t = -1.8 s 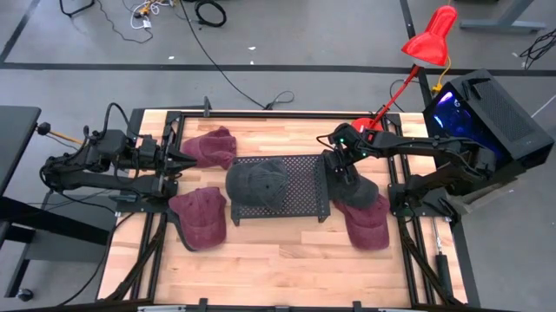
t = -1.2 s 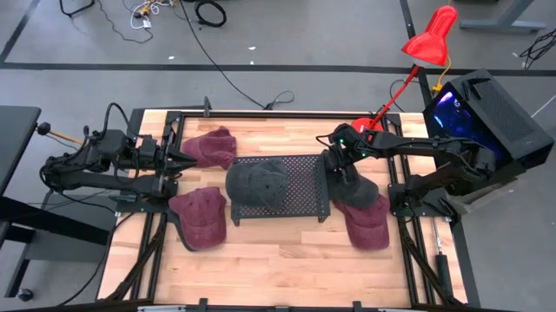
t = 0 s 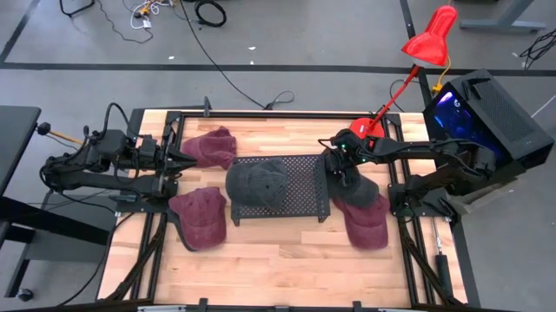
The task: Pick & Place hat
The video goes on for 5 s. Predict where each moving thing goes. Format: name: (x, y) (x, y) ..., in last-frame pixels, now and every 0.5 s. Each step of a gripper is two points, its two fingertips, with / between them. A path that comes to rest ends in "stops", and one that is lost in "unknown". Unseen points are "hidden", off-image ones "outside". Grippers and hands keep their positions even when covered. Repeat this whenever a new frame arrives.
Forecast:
dark gray baseball cap: (350, 182) (351, 181) (351, 177) (349, 165) (350, 144) (351, 130) (353, 116) (342, 127) (335, 134) (322, 153) (308, 172)
maroon baseball cap: (363, 218) (363, 217) (362, 216) (359, 208) (355, 196) stops
robot's right gripper: (327, 169)/(325, 162) (328, 168)/(327, 164) (334, 161)/(333, 157) (342, 146)/(342, 142) (349, 133)/(349, 129) (358, 120)/(358, 116) (364, 101)/(365, 97) (359, 107)/(360, 103) (352, 115)/(353, 111) (333, 136)/(333, 132) (324, 146)/(322, 142)

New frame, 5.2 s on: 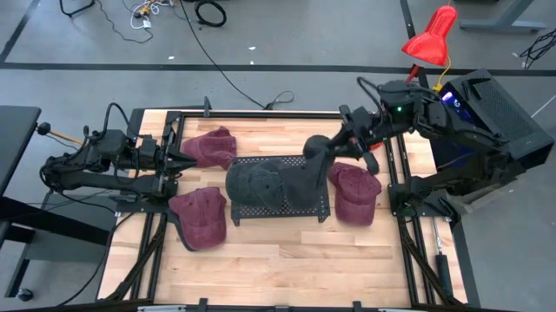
dark gray baseball cap: (307, 177) (324, 198) (333, 188) (345, 199) (357, 210) (361, 212) (360, 209) (359, 207) (357, 205) stops
robot's right gripper: (326, 156)/(324, 152) (337, 180)/(334, 176) (346, 181)/(343, 177) (362, 196)/(358, 193) (370, 207)/(367, 204) (376, 204)/(374, 200) (379, 205)/(378, 203) (374, 198)/(374, 195) (373, 191)/(373, 184) (370, 185)/(367, 172) (355, 177)/(352, 165)

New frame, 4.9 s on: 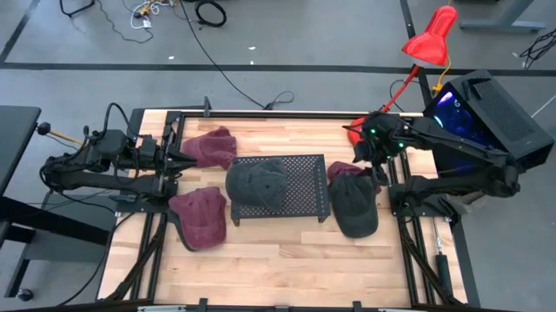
dark gray baseball cap: (354, 204) (354, 204) (354, 204) (354, 204) (354, 203) (354, 203) (357, 202) (361, 199) (359, 195) (355, 190) (348, 177)
robot's right gripper: (357, 176)/(354, 163) (349, 177)/(346, 166) (346, 179)/(342, 169) (347, 182)/(343, 172) (348, 179)/(346, 175) (350, 180)/(349, 179) (364, 183)/(363, 182) (369, 187)/(369, 186) (372, 188)/(371, 187) (372, 185)/(371, 184) (369, 168)/(368, 167)

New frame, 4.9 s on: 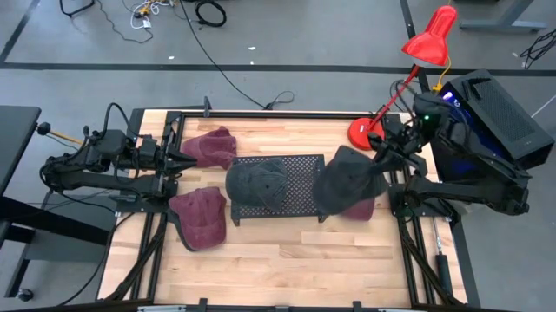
dark gray baseball cap: (348, 180) (347, 164) (337, 142) (330, 136) (324, 134) (317, 137) (308, 142) (296, 149) (286, 154) (275, 160) (267, 164)
robot's right gripper: (370, 172)/(369, 171) (364, 153)/(363, 152) (353, 128)/(353, 128) (340, 120)/(340, 120) (340, 117)/(339, 116) (330, 123)/(330, 122) (321, 127)/(320, 126) (306, 133)/(306, 132) (293, 145)/(293, 144) (278, 153)/(277, 152) (273, 154)/(272, 153)

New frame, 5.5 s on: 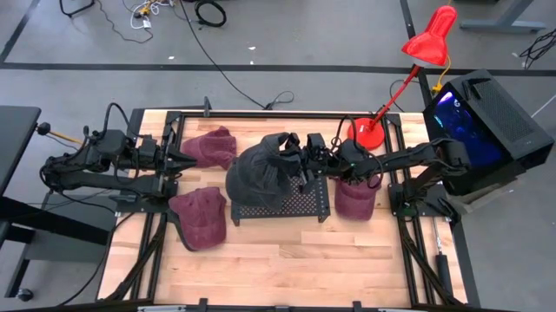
dark gray baseball cap: (265, 166) (263, 167) (260, 167) (257, 166) (256, 167) (253, 168) stops
robot's right gripper: (268, 158)/(267, 156) (265, 159)/(265, 158) (256, 161)/(256, 159) (252, 157)/(252, 156) (250, 159)/(250, 158) (244, 160)/(244, 158) (240, 161)/(240, 160) (240, 162)/(240, 161) (240, 163)/(240, 161) (243, 164)/(244, 162) (246, 159)/(246, 157)

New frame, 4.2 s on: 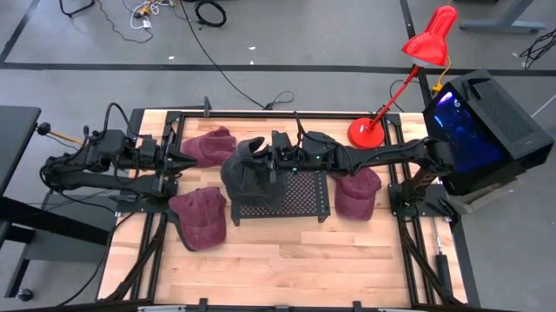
robot's right gripper: (242, 161)/(242, 160) (243, 164)/(244, 162) (250, 156)/(250, 154) (254, 162)/(255, 160) (255, 167)/(255, 164) (259, 169)/(261, 159) (269, 174)/(270, 162) (279, 175)/(278, 162) (292, 168)/(288, 154) (296, 158)/(289, 147) (292, 159)/(286, 149)

